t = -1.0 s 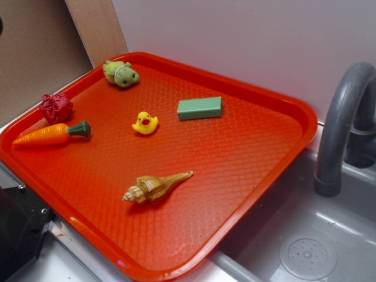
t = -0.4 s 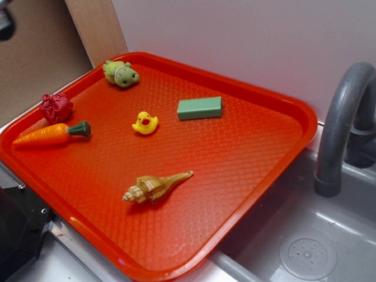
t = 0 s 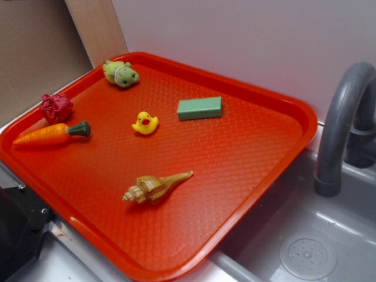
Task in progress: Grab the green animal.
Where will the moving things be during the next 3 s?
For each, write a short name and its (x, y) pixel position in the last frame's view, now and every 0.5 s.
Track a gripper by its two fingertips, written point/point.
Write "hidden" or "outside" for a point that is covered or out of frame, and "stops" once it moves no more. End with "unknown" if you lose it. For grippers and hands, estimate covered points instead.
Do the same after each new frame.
green plush animal: (121, 74) (121, 74) (121, 74) (121, 74) (121, 74) (118, 67) (103, 35)
robot's right gripper: outside outside (88, 31)/(126, 17) (94, 50)/(128, 35) (105, 76)/(137, 63) (109, 88)/(136, 78) (96, 38)/(126, 41)

